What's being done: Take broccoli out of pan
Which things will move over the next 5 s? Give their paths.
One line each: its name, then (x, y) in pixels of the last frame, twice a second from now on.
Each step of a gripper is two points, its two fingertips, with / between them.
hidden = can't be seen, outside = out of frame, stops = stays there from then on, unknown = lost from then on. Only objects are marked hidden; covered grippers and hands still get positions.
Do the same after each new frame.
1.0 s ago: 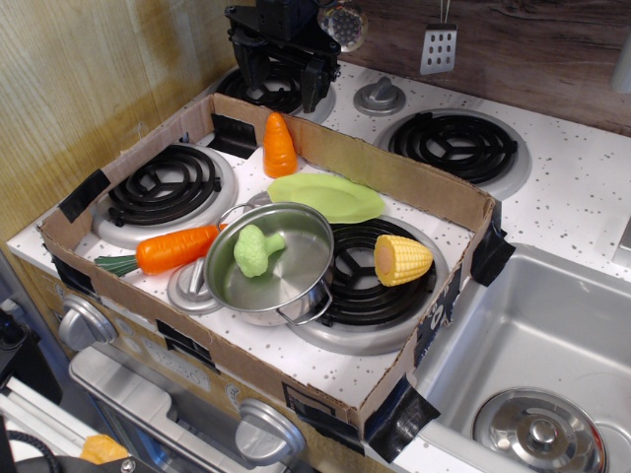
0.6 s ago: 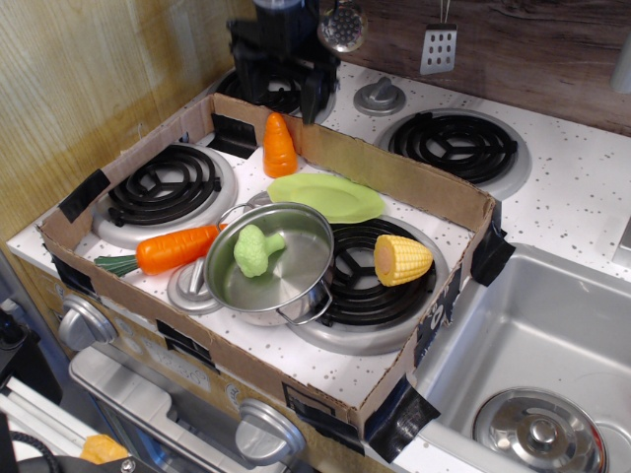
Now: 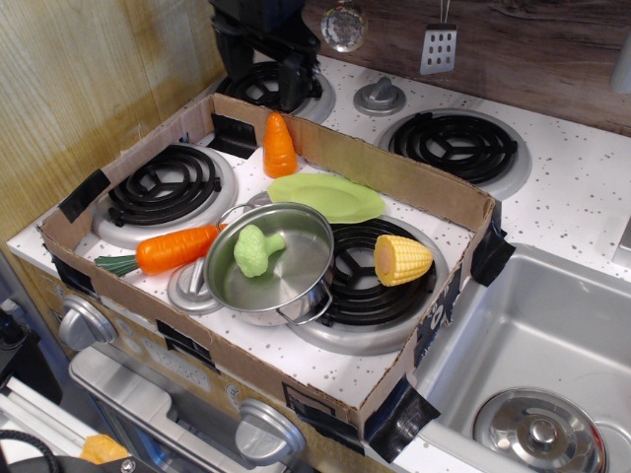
green toy broccoli: (256, 249) (256, 249) (256, 249) (256, 249) (256, 249) (256, 249) (256, 249) (267, 262) (277, 271) (259, 230) (216, 136)
black robot gripper: (237, 82)/(290, 110) (251, 85)/(309, 117) (275, 133)/(339, 166) (259, 185)/(321, 218) (232, 218)/(294, 252) (225, 236)/(285, 267) (226, 244)/(284, 273) (243, 258)/(298, 284) (256, 265)/(306, 289) (242, 221)/(287, 248) (201, 130)/(244, 159)

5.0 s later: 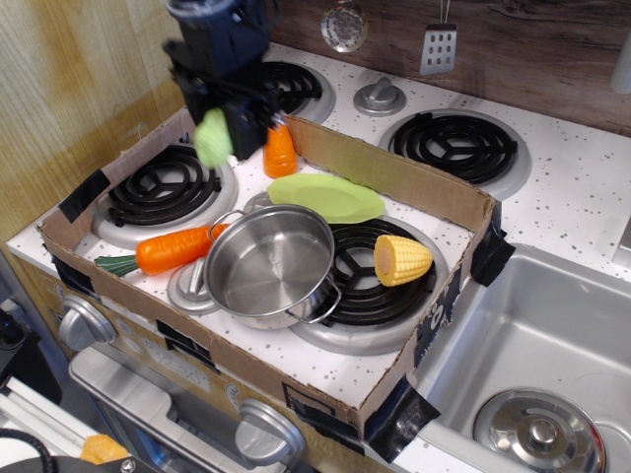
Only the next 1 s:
green toy broccoli: (216, 136) (195, 112) (191, 100)
black robot gripper: (201, 130)/(244, 159) (189, 106)/(219, 134) (191, 95)/(214, 118)

